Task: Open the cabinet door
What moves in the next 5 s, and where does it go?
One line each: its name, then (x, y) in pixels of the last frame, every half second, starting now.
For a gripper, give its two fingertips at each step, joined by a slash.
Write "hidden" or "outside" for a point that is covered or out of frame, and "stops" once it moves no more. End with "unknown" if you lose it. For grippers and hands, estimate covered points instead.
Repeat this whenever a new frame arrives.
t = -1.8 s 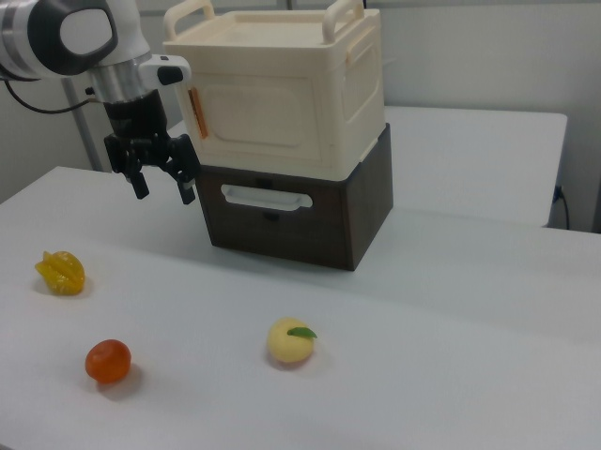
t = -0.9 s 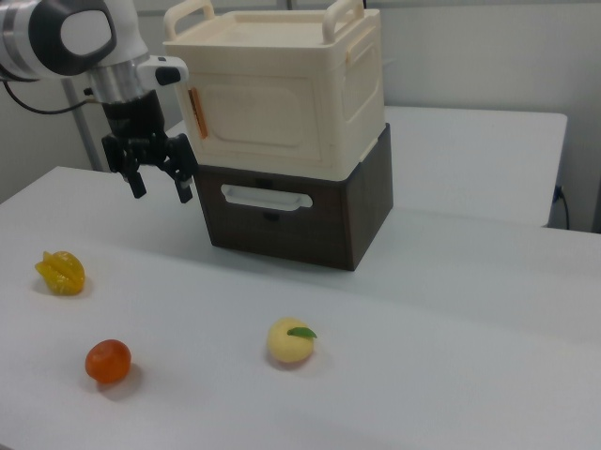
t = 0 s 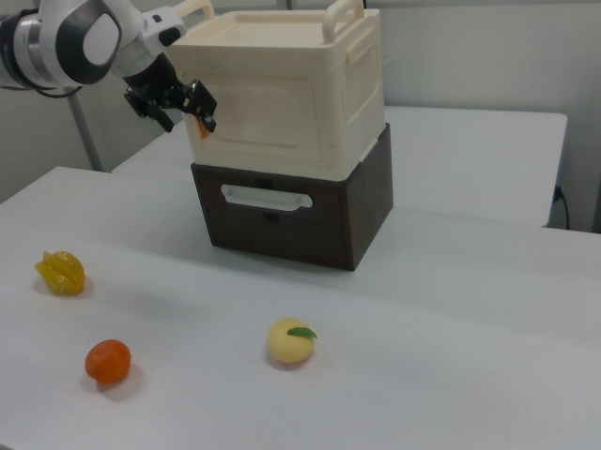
gripper: (212, 128)/(173, 129) (209, 111)/(171, 111) (203, 111)/(182, 112) (202, 111)/(183, 111) (204, 112)/(185, 113) (204, 111)/(186, 112) (205, 113)/(187, 113) (206, 108)/(188, 108) (205, 109)/(192, 109) (203, 109)/(194, 110) (200, 116)/(192, 116)

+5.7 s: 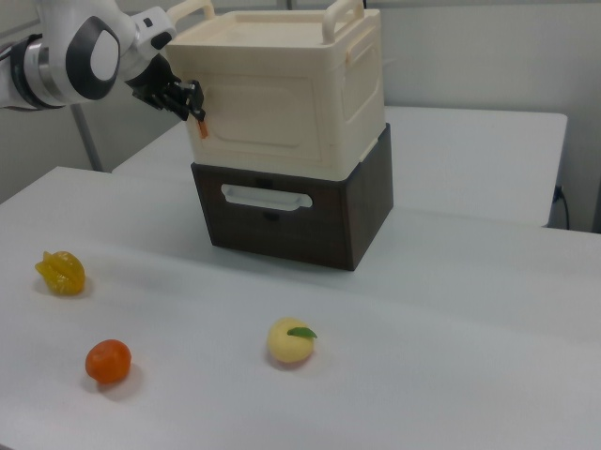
cream cabinet door with orange handle: (254, 117) (254, 117) (253, 118) (253, 118) (252, 119) (250, 122) (247, 125) (245, 128) (243, 129) (252, 138) (261, 148)
gripper: (203, 117)/(187, 117) (203, 117)/(192, 117) (200, 117)/(195, 117) (199, 119)/(193, 119) (196, 121)/(191, 121) (192, 127)/(172, 127) (179, 117)/(141, 117) (170, 82)/(131, 82) (181, 87)/(142, 86) (182, 113)/(145, 112) (169, 136)/(131, 136)

